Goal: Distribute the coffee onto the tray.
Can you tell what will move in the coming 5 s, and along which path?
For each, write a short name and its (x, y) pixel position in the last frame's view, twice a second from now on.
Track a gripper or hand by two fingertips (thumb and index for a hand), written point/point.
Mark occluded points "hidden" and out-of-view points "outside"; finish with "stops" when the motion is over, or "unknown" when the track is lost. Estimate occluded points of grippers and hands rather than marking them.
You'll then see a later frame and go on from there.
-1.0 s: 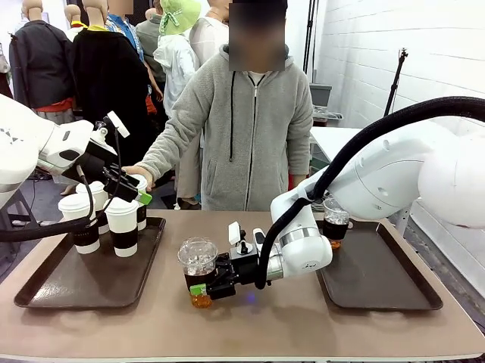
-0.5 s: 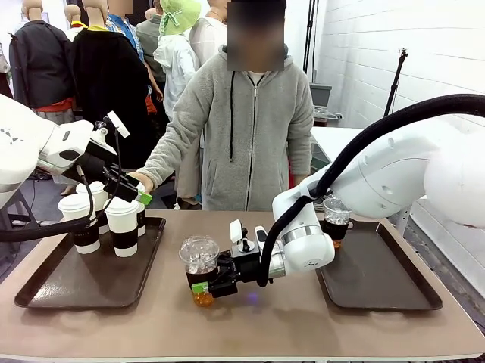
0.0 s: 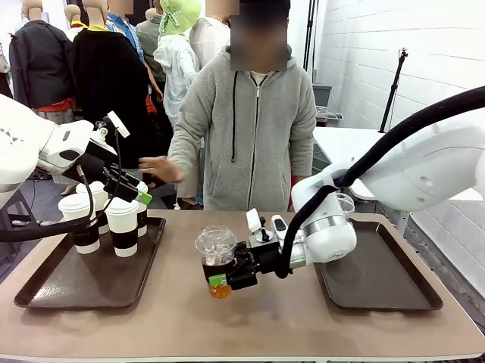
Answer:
clear plastic cup of iced coffee: (217, 261) (239, 257) (260, 253) (282, 250) (309, 246) (337, 243) (351, 248) (357, 253) (356, 253) stops
hand on the right: (293, 212)/(297, 221) (293, 212)/(298, 221) (294, 213)/(299, 222) (295, 213)/(299, 222) (287, 212)/(292, 221) (280, 211)/(284, 220) (277, 211)/(281, 220) (276, 210)/(281, 219) (278, 210)/(283, 219) stops
robot's right gripper: (205, 264)/(206, 281) (244, 257)/(249, 273) (268, 254)/(275, 268) (267, 255)/(275, 269) (275, 252)/(282, 266) (322, 246)/(328, 261) (344, 247)/(350, 262) (344, 256)/(349, 272) (343, 254)/(347, 269) stops

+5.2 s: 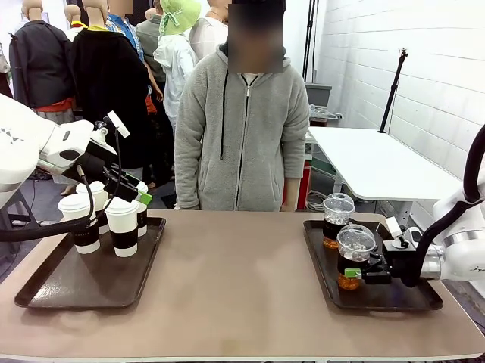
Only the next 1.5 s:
robot's right gripper: (341, 256)/(345, 272) (343, 255)/(347, 271) (357, 254)/(360, 269) (379, 260)/(382, 274)

